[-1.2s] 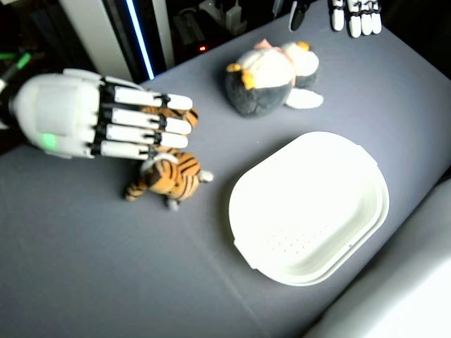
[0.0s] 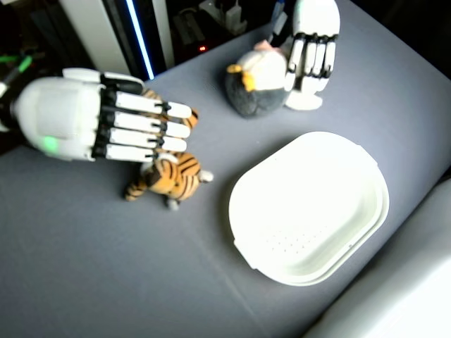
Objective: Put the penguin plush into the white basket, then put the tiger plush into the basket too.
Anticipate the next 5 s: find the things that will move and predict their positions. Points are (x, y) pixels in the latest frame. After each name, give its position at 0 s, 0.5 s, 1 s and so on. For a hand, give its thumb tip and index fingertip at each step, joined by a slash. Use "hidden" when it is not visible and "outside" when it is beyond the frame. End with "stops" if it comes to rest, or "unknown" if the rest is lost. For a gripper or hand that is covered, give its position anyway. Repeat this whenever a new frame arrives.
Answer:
grey and white penguin plush: (272, 77) (292, 66) (320, 70) (340, 118) (341, 157) stops
orange striped tiger plush: (163, 151) (163, 151) (163, 151) (163, 151) (163, 151) (163, 151) (162, 151) (161, 150) (162, 149) (173, 149) (230, 148)
left robot hand: (142, 87)/(190, 112) (142, 88)/(190, 113) (143, 89)/(190, 114) (143, 92)/(190, 117) (143, 94)/(189, 118) (142, 92)/(187, 99) (140, 94)/(181, 83) (140, 111)/(172, 109) (143, 123)/(167, 129) (154, 117)/(181, 121) (207, 104)/(241, 103)
right robot hand: (270, 44)/(288, 89) (290, 31)/(314, 67) (317, 28)/(347, 60) (334, 62)/(383, 90) (324, 88)/(390, 110) (304, 65)/(360, 76) (287, 35)/(337, 33) (287, 33)/(337, 33) (287, 31)/(337, 33) (288, 32)/(337, 35) (288, 36)/(330, 36)

